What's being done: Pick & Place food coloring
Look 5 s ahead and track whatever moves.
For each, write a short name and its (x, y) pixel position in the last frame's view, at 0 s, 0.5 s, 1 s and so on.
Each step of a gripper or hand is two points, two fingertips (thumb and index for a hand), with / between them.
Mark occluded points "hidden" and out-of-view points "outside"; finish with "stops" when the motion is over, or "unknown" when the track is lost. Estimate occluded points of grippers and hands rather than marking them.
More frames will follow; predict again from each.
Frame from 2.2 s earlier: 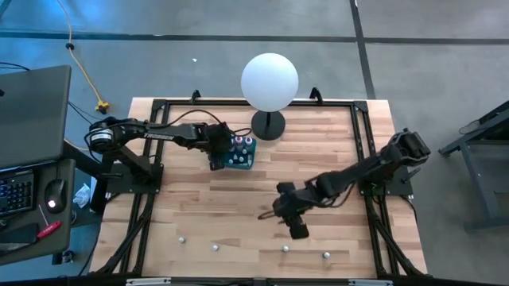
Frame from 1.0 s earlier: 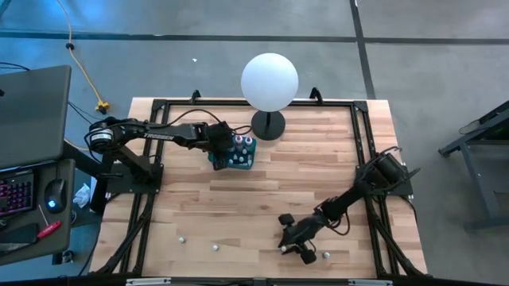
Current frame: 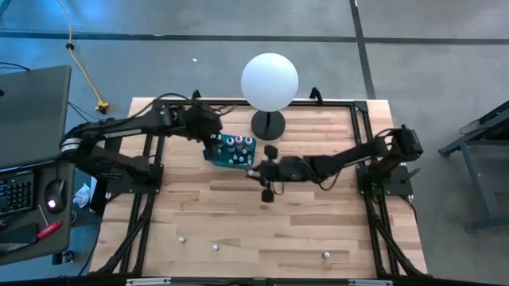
small white-capped food coloring bottle: (251, 172) (243, 165) (235, 157) (237, 157) (239, 157) (244, 157) stops
small white-capped food coloring bottle: (216, 248) (216, 248) (216, 248) (216, 248) (216, 248) (216, 248) (215, 247) (214, 245) (214, 245) (218, 210) (222, 176)
robot's left gripper: (221, 134)/(223, 142) (210, 132)/(213, 140) (209, 132)/(212, 140) (215, 149)/(216, 157) (224, 196)/(222, 205) (218, 230)/(213, 239) (221, 247)/(214, 255) (221, 245)/(215, 253) (220, 243)/(216, 251) (224, 239)/(222, 242) (232, 182)/(233, 186)
robot's right gripper: (246, 176)/(247, 172) (234, 156)/(235, 153) (237, 156)/(238, 152) (236, 158)/(238, 151) (241, 154)/(243, 147) (244, 158)/(246, 150) (246, 158)/(248, 151) (246, 159)/(248, 151) (246, 161)/(248, 153) (246, 161)/(248, 153) (257, 156)/(258, 148)

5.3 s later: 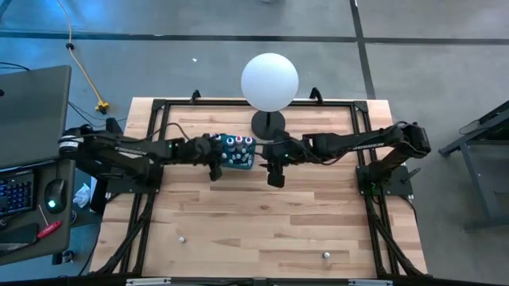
small white-capped food coloring bottle: (326, 255) (326, 255) (326, 255) (326, 255) (326, 255) (325, 254) (317, 243) (284, 206) (248, 165) (238, 155) (237, 155)
robot's left gripper: (228, 156)/(229, 160) (226, 151)/(229, 158) (231, 146)/(234, 153) (232, 146)/(236, 152) (236, 144)/(239, 150) (237, 142)/(240, 149) (239, 140)/(242, 146) (245, 133)/(248, 140) (223, 131)/(226, 138) (200, 143)/(203, 151) (197, 204)/(193, 212)
robot's right gripper: (260, 164)/(261, 157) (259, 169)/(260, 161) (294, 215)/(290, 207) (314, 252)/(310, 246) (323, 255)/(318, 250) (321, 261)/(316, 257) (313, 259)/(311, 257) (271, 213)/(271, 210) (239, 155)/(240, 153) (234, 156)/(235, 153) (234, 156)/(236, 150)

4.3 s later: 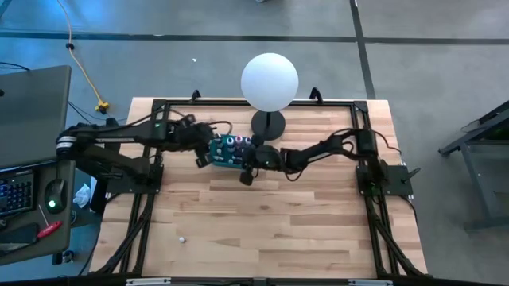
small white-capped food coloring bottle: (182, 240) (182, 240) (182, 240) (182, 240) (185, 238) (199, 218) (218, 172) (224, 155) (224, 158) stops
robot's left gripper: (208, 136)/(211, 143) (196, 176)/(196, 184) (190, 227)/(184, 234) (186, 240)/(179, 246) (190, 238)/(185, 243) (207, 222)/(206, 225) (225, 167)/(225, 170) (229, 150)/(230, 153) (227, 150)/(230, 157) (217, 132)/(221, 139) (183, 130)/(186, 137)
robot's right gripper: (233, 159)/(233, 156) (234, 156)/(236, 150) (234, 157)/(236, 151) (234, 158)/(236, 152) (232, 155)/(234, 149) (236, 153)/(238, 146) (267, 152)/(270, 145) (266, 160)/(267, 153) (266, 160)/(267, 153) (265, 160)/(267, 153) (267, 165)/(268, 157)

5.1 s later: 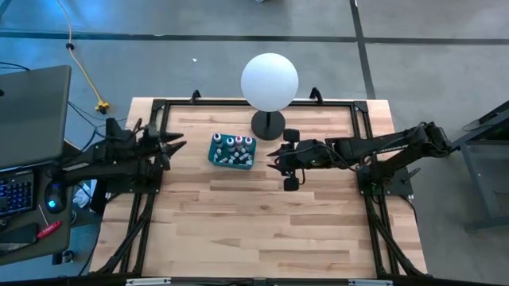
robot's left gripper: (184, 134)/(186, 141) (191, 137)/(194, 143) (191, 138)/(194, 144) (191, 138)/(194, 144) (191, 138)/(194, 144) (191, 138)/(194, 144) (191, 137)/(194, 143) (194, 142)/(196, 149) (200, 152)/(201, 160) stops
robot's right gripper: (267, 165)/(267, 157) (277, 165)/(277, 157) (313, 163)/(312, 156) (323, 164)/(322, 157) stops

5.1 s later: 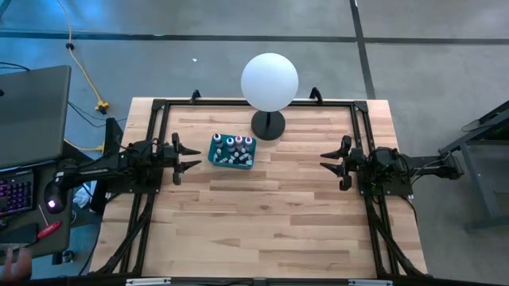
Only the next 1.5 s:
human hand: (2, 265)/(10, 249) (41, 192)/(54, 188) stops

